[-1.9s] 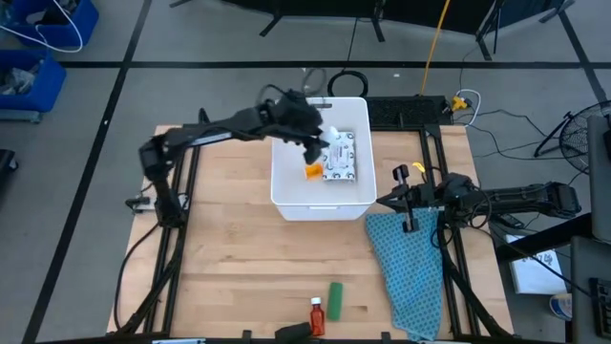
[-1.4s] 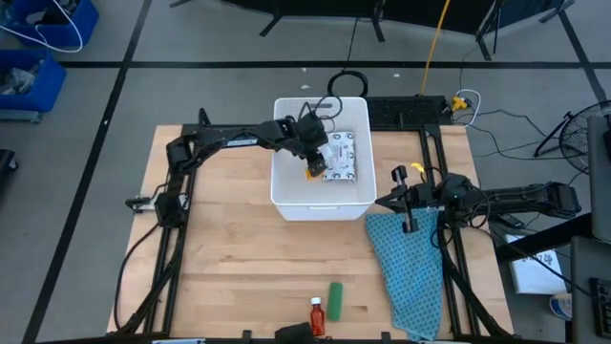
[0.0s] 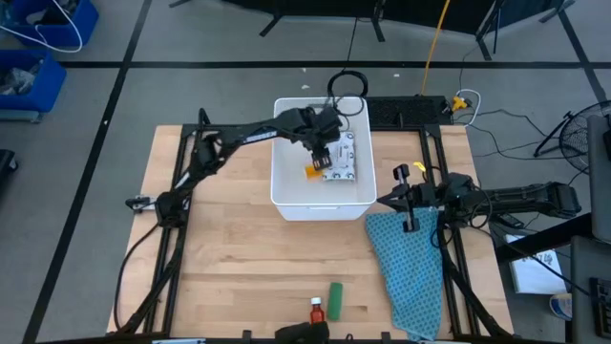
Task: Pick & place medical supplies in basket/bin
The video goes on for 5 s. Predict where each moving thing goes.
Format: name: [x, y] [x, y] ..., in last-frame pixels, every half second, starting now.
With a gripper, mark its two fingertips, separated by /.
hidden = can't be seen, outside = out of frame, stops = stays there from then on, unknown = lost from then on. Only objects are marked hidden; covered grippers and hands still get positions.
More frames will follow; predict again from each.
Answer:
small white bottle: [329, 149] hidden hidden hidden [306, 141] stops
robot's left gripper: [321, 144]/[324, 153] [316, 154]/[319, 162] [314, 149]/[316, 167] [304, 123]/[306, 140] [268, 147]/[268, 147] [252, 179]/[252, 179] [251, 185]/[251, 186] stops
robot's right gripper: [380, 197]/[380, 197] [380, 197]/[380, 197] [380, 197]/[380, 197] [379, 198]/[379, 198] [379, 198]/[379, 198] [378, 198]/[378, 198] [380, 196]/[380, 196] [364, 206]/[364, 206] [336, 261]/[331, 252] [342, 303]/[326, 289] [341, 309]/[325, 298]

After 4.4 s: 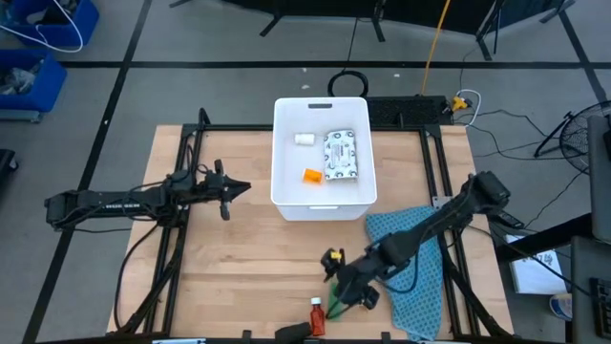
green bandage roll: [335, 301] [335, 301] [334, 302] [333, 305] [331, 297] [335, 273] [373, 211] [382, 191] [383, 183] [348, 143] [322, 122]
robot's right gripper: [338, 297]/[324, 281] [342, 309]/[325, 298] [338, 301]/[323, 291] [337, 303]/[325, 295] [337, 294]/[333, 289] [338, 273]/[334, 267] [376, 209]/[374, 202] [382, 189]/[382, 183] [382, 188]/[381, 181] [351, 146]/[353, 140] [325, 121]/[326, 117]

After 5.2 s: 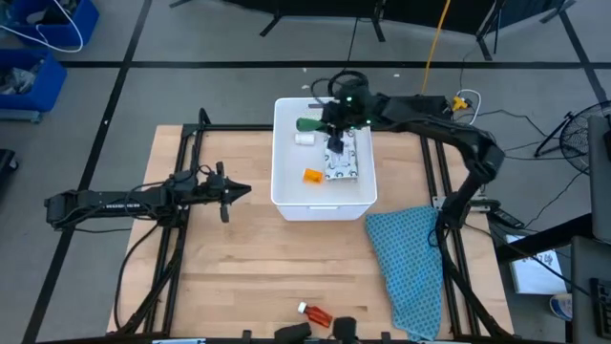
green bandage roll: [312, 125] [310, 140] [308, 156] [310, 161] [309, 155] [307, 149] stops
robot's left gripper: [251, 188]/[252, 190] [251, 186]/[251, 188] [251, 185]/[251, 187] [251, 185]/[251, 187] [251, 185]/[251, 188] [251, 185]/[251, 188] [250, 182]/[250, 184] [249, 178]/[250, 180] [248, 174]/[249, 176] [250, 181]/[251, 183] [269, 213]/[269, 216]
robot's right gripper: [317, 127]/[318, 122] [314, 140]/[315, 136] [314, 154]/[314, 150] [316, 160]/[316, 156] [315, 157]/[315, 145] [324, 139]/[326, 124] [352, 155]/[352, 154] [375, 217]/[375, 217] [390, 200]/[390, 200] [384, 199]/[384, 199] [383, 188]/[383, 188]

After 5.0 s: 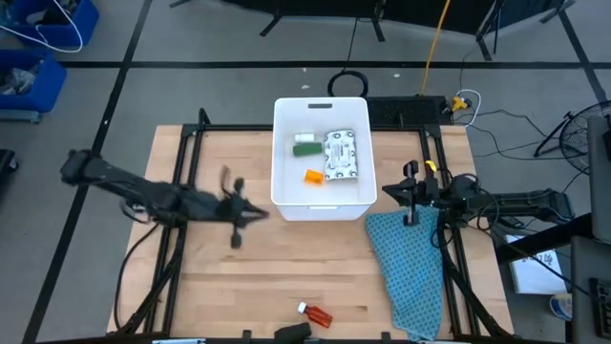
red bottle with white cap: [316, 314] [316, 314] [316, 314] [316, 314] hidden hidden hidden [269, 236] [253, 186] [248, 167] [265, 120]
robot's left gripper: [269, 213]/[269, 216] [305, 280]/[304, 284] [331, 308]/[324, 331] [327, 307]/[321, 332] [324, 284]/[319, 309] [321, 286]/[319, 304] [319, 292]/[316, 300] [286, 235]/[283, 246] [254, 159]/[255, 170] [259, 164]/[262, 172] [265, 114]/[269, 124]

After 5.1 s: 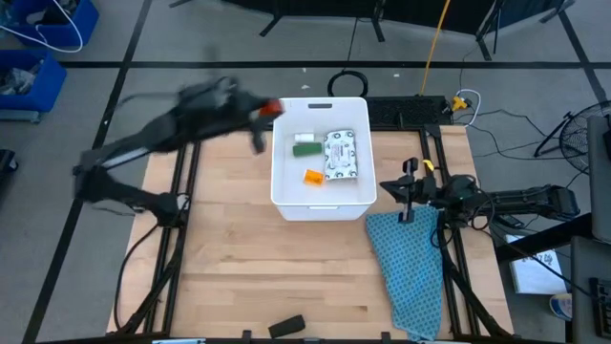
red bottle with white cap: [269, 108] [320, 147] [321, 169] [321, 178] [320, 172] [320, 167] [320, 188] stops
robot's left gripper: [279, 102]/[283, 112] [325, 144]/[326, 152] [329, 169]/[330, 176] [328, 179]/[328, 186] [330, 174]/[330, 181] [326, 162]/[326, 169] [327, 185]/[327, 191] [328, 183]/[328, 193] [327, 165]/[324, 188] [274, 172]/[274, 174] [252, 210]/[252, 210]

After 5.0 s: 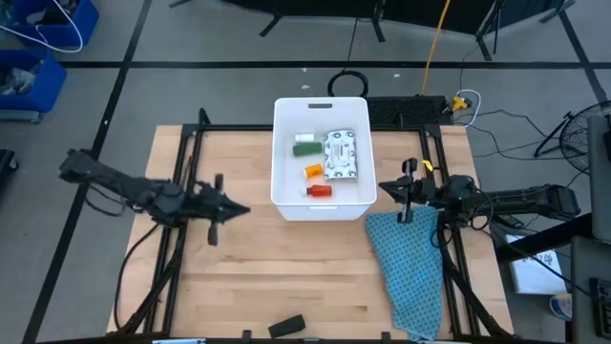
black bandage roll: [286, 326] [286, 326] [286, 326] [286, 326] [286, 326] [286, 326] [276, 285] [258, 224] [234, 161] [248, 148] [291, 148]
robot's left gripper: [252, 210]/[252, 210] [259, 243]/[259, 243] [275, 302]/[276, 308] [279, 315]/[278, 342] [278, 316]/[276, 342] [287, 313]/[285, 333] [276, 294]/[275, 299] [263, 228]/[263, 234] [232, 152]/[235, 157] [238, 143]/[241, 146] [291, 110]/[293, 115]

